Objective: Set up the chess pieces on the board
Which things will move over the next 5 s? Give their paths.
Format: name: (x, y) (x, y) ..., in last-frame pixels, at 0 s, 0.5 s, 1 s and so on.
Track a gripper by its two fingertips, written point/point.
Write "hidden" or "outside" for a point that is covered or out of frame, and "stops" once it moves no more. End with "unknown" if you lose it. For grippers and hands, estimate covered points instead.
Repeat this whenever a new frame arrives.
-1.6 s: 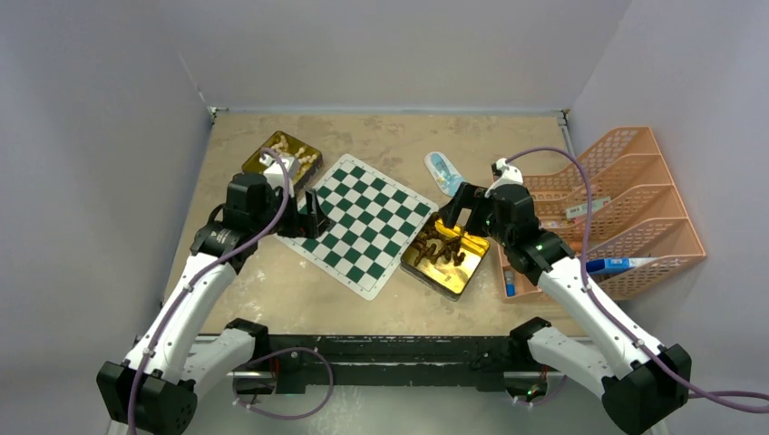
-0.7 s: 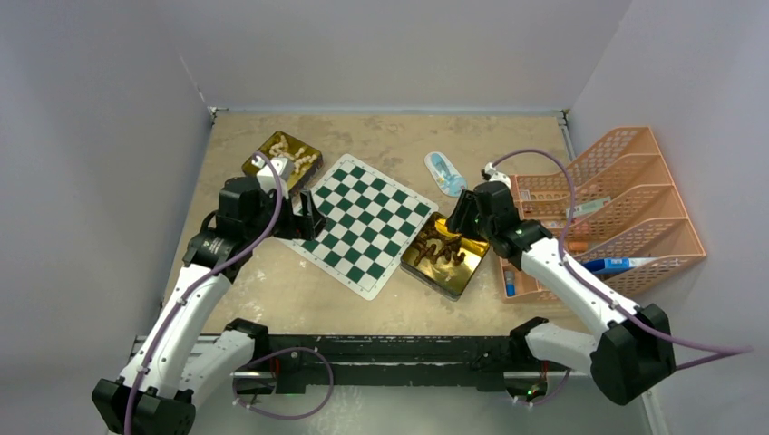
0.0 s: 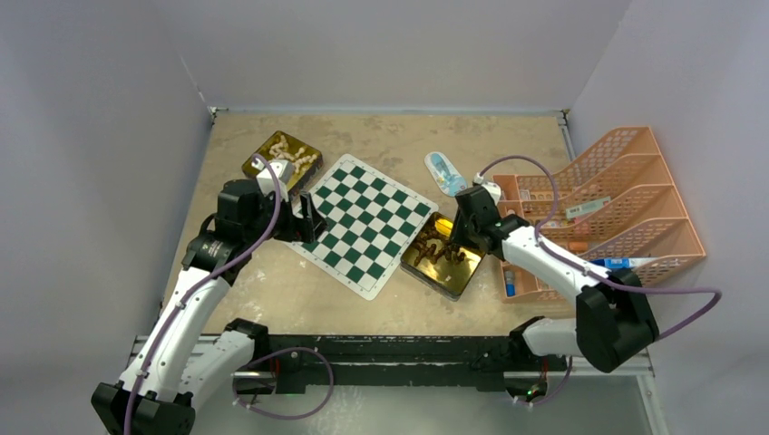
dark brown chess piece: (455, 248) (455, 248) (455, 248) hidden hidden hidden (399, 198) stops
robot's right gripper: (453, 235)/(464, 238) (453, 241)/(461, 243) (455, 247)/(458, 247) (453, 228)/(456, 229) (428, 206)/(431, 206) (407, 199)/(410, 199) (396, 190)/(398, 189) stops

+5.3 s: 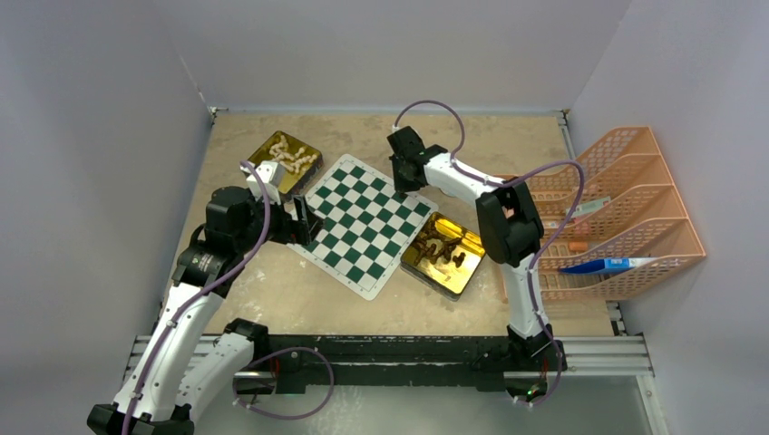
robot's right gripper: (400, 191)/(404, 190) (400, 191)/(403, 190) (399, 191)/(404, 190) (399, 191)/(403, 190) (398, 191)/(403, 190) (401, 191)/(415, 190) (437, 215)/(448, 215) (453, 243)/(463, 244) (459, 254)/(469, 255) (461, 251)/(467, 251) (461, 247)/(469, 247)

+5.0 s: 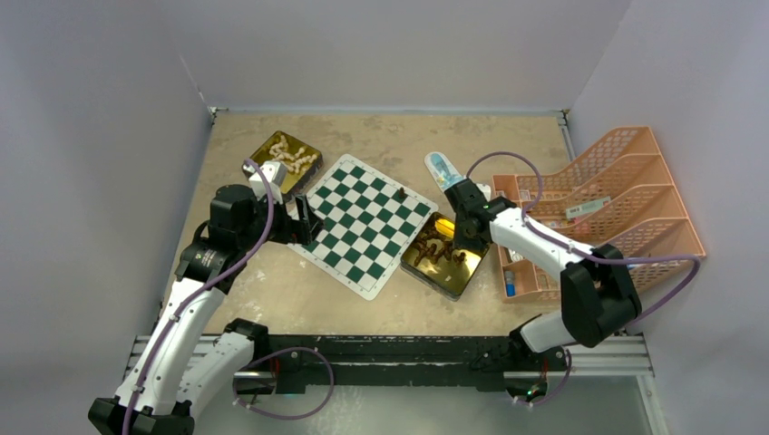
dark brown chess piece: (459, 256) (459, 256) (459, 256) hidden hidden (418, 202) (419, 204) stops
robot's right gripper: (461, 247)/(469, 247) (461, 252)/(467, 253) (464, 250)/(468, 251) (464, 235)/(468, 236) (444, 185)/(448, 185) (420, 194)/(423, 194) (420, 197)/(423, 197) (421, 202)/(424, 202) (418, 203)/(426, 202) (417, 200)/(427, 199) (432, 203)/(441, 203)

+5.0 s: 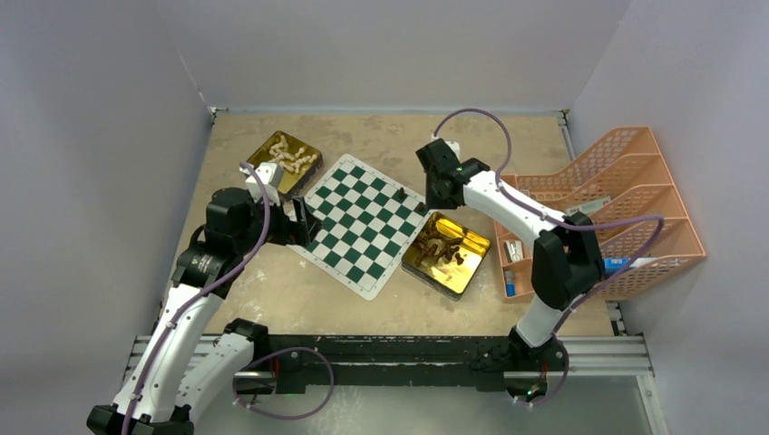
dark brown chess pawn: (455, 256) (455, 256) (455, 256) (455, 256) (455, 256) (454, 248) (443, 221) (417, 216) (407, 220) (408, 220) (412, 217)
robot's right gripper: (434, 205)/(442, 205) (452, 243)/(458, 243) (446, 246)/(453, 247) (448, 252)/(452, 252) (451, 254)/(453, 254) (452, 244)/(455, 244) (443, 214)/(446, 214) (417, 212)/(419, 212) (405, 214)/(407, 214) (409, 215)/(411, 214) (412, 212)/(414, 211)

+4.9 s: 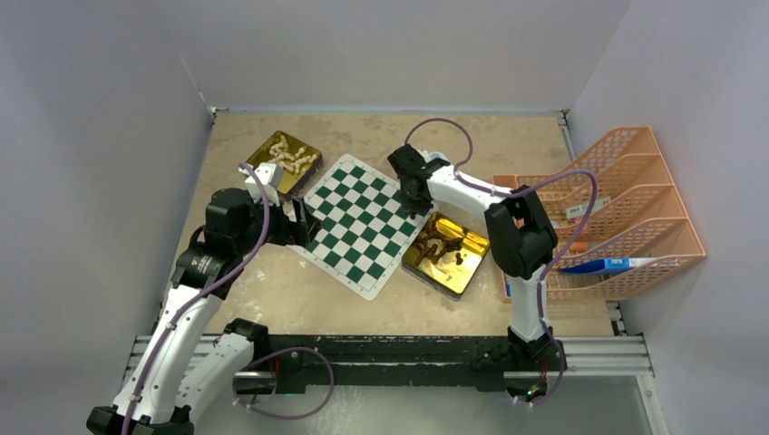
dark brown chess pawn: (459, 260) (459, 260) (459, 260) (459, 260) (459, 260) (459, 260) (459, 260) (458, 255) (455, 242) (422, 224) (372, 204)
robot's left gripper: (290, 216)/(322, 222) (290, 216)/(322, 222) (290, 216)/(322, 222) (290, 217)/(322, 222) (290, 217)/(322, 222) (290, 217)/(322, 222) (290, 217)/(322, 222) (290, 217)/(322, 223) (291, 217)/(323, 223) (313, 220)/(336, 225) (343, 206)/(353, 208)
robot's right gripper: (412, 212)/(414, 212) (413, 215)/(416, 215) (410, 215)/(418, 215) (408, 212)/(418, 212) (422, 211)/(431, 211) (442, 238)/(450, 238) (453, 252)/(460, 253) (456, 254)/(462, 254) (456, 244)/(460, 244) (425, 212)/(427, 213) (368, 195)/(369, 196)

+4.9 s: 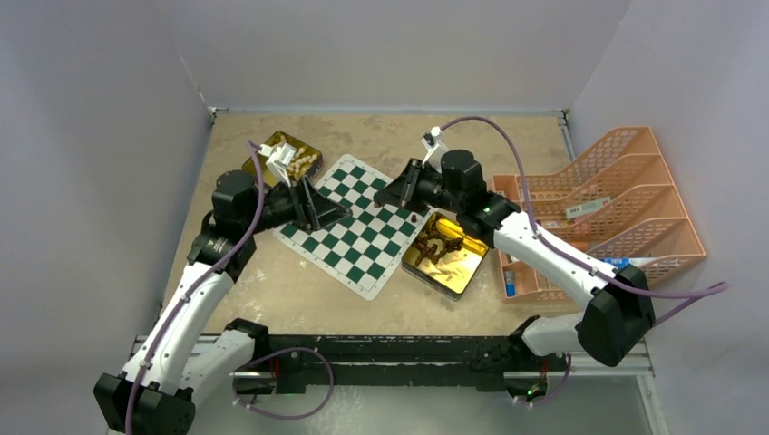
dark brown chess pawn: (375, 204) (362, 202) (357, 202) (355, 203) (354, 212) (350, 218) (346, 223) (342, 228) hidden hidden hidden
robot's left gripper: (339, 208)/(351, 210) (352, 210)/(358, 208) (358, 204)/(361, 203) (360, 206)/(361, 206) (352, 219)/(354, 221) (346, 223)/(348, 227) (343, 224)/(346, 228) (343, 225)/(345, 230) stops
robot's right gripper: (376, 196)/(378, 196) (359, 195)/(361, 196) (355, 192)/(356, 192) (353, 195)/(354, 196) (356, 207)/(361, 205) (352, 220)/(356, 217) (347, 219)/(351, 215) (341, 222)/(344, 219) stops

